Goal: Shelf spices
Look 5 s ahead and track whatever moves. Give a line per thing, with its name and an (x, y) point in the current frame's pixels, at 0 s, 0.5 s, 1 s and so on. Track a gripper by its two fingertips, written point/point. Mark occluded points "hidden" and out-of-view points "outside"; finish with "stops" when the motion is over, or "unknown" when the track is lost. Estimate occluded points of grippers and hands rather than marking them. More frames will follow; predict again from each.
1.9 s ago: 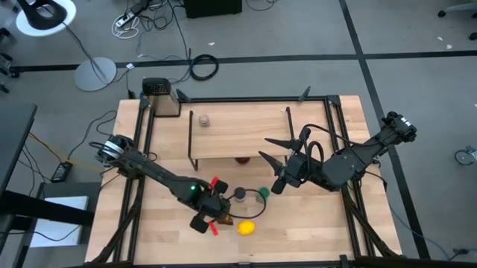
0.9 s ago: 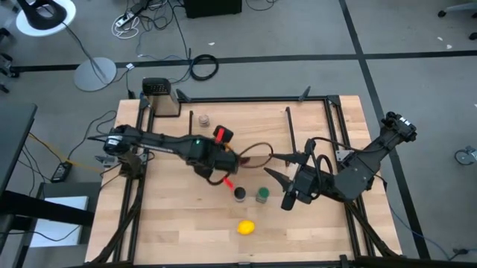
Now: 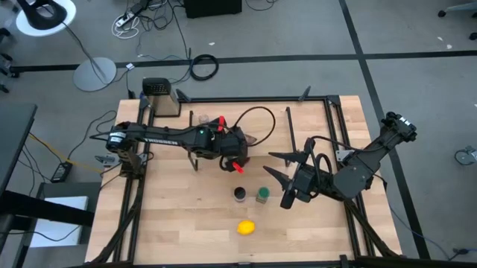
robot's left gripper: (235, 140)/(235, 140) (235, 137)/(239, 143) (231, 135)/(234, 142) (233, 141)/(234, 143) (238, 142)/(239, 144) (235, 161)/(235, 161) (239, 190)/(239, 190) (240, 202)/(240, 202) (225, 212)/(225, 212) (193, 206)/(193, 206) (180, 209)/(180, 210)
robot's right gripper: (264, 166)/(269, 154) (264, 166)/(269, 154) (264, 166)/(269, 154) (264, 166)/(269, 153) (264, 165)/(268, 153) (266, 171)/(270, 158) (271, 175)/(275, 162) (277, 199)/(278, 185) (269, 203)/(269, 190) (262, 197)/(264, 183) (261, 201)/(263, 183)

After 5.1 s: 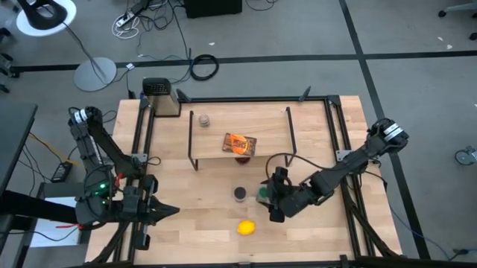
green-lidded spice jar: (262, 195) (262, 195) (262, 195) (262, 197) (256, 196) (236, 156) (230, 132) (232, 126) (235, 120) (232, 121) (231, 122)
robot's right gripper: (259, 201)/(261, 183) (264, 199)/(267, 183) (262, 202)/(266, 186) (262, 201)/(264, 190) (256, 206)/(257, 195) (235, 166)/(234, 153) (240, 120)/(240, 109) (236, 125)/(235, 116) (235, 124)/(234, 115) (233, 125)/(232, 112) (230, 121)/(230, 109)

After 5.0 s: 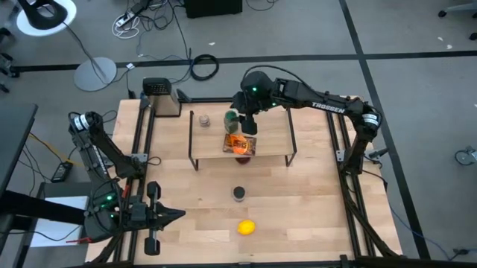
robot's right gripper: (231, 121)/(230, 110) (233, 125)/(233, 114) (242, 128)/(242, 128) (244, 134)/(244, 134) (244, 135)/(244, 135) (239, 133)/(239, 133) (236, 127)/(236, 127) (237, 121)/(237, 121) (235, 117)/(235, 117) (232, 127)/(232, 127) (228, 128)/(228, 128)

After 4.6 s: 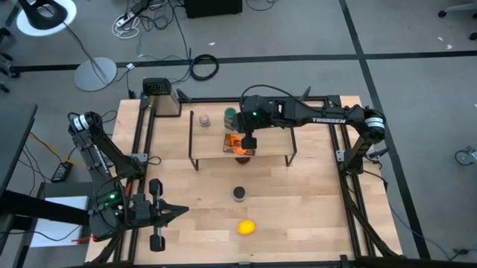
robot's right gripper: (232, 125)/(232, 125) (230, 128)/(230, 128) (232, 124)/(232, 124) (233, 123)/(233, 123) (235, 124)/(235, 124) (229, 151)/(229, 151) (238, 202)/(235, 191) (240, 198)/(237, 181) (241, 203)/(239, 188) stops

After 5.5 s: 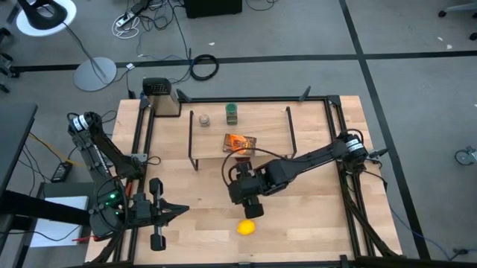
black-lidded purple spice jar: hidden (245, 157) (259, 118) hidden hidden (261, 110) (259, 114) (258, 114) (258, 115) (257, 115) hidden
robot's right gripper: (239, 198)/(237, 186) (246, 164)/(246, 151) (259, 122)/(263, 110) (254, 107)/(259, 98) (259, 99)/(265, 92) (258, 107)/(265, 100) (256, 110)/(263, 103) (256, 110)/(263, 103) (255, 113)/(262, 105) stops

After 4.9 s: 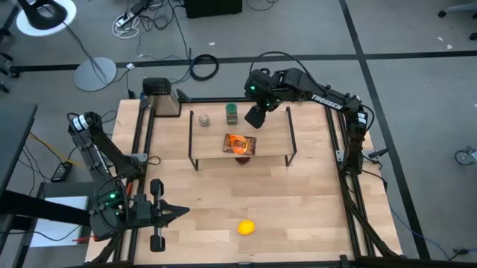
orange and brown packet: (240, 144) (240, 144) (240, 144) (240, 144) (240, 144) (240, 144) (240, 144) (241, 144) (245, 142) (252, 144) (251, 144)
robot's left gripper: (189, 209)/(189, 210) (189, 210)/(189, 210) (189, 210)/(189, 210) (190, 208)/(190, 208) (201, 197)/(201, 197) (208, 193)/(208, 193) stops
robot's right gripper: (254, 115)/(261, 105) (253, 112)/(260, 101) (267, 115)/(272, 102) (304, 148)/(304, 147) (289, 195)/(289, 195) (263, 181)/(263, 181) (242, 149)/(242, 149) (240, 152)/(240, 152) (251, 146)/(251, 146) (253, 148)/(253, 148) (246, 145)/(246, 145)

